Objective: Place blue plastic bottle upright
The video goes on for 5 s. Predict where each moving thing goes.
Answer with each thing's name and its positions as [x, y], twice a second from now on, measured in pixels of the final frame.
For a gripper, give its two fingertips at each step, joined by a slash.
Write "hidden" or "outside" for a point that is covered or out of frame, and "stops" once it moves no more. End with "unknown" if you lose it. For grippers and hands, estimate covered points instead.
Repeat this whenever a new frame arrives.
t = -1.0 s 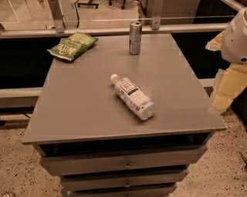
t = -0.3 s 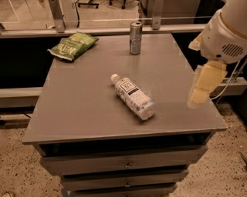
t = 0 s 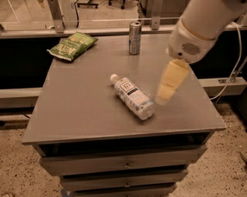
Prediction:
clear plastic bottle with blue-white label: [134, 98] [134, 98] [134, 98] [134, 98] [134, 98] [135, 91] [133, 79] [127, 58] [125, 38] [133, 39] [129, 40]
robot gripper with yellow fingers: [160, 102]/[168, 51] [131, 100]/[148, 55] [110, 100]/[137, 62] [108, 100]/[141, 68] [112, 100]/[141, 76] [119, 91]/[135, 77] [117, 78]/[131, 67] [111, 57]/[123, 45] [110, 35]/[120, 26] [122, 35]/[128, 25] [121, 37]/[128, 25]

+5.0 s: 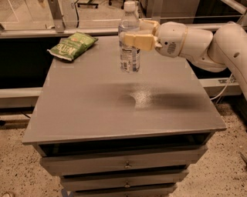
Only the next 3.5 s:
clear plastic bottle with blue-white label: [129, 40] [125, 47] [122, 59] [120, 67] [120, 70] stops
robot gripper with yellow fingers: [121, 37]/[128, 25] [117, 47]/[124, 33] [114, 62]/[121, 45] [113, 68]/[119, 51] [113, 71]/[119, 54] [114, 75]/[120, 57] [126, 85]/[129, 53] [137, 93]/[138, 47]

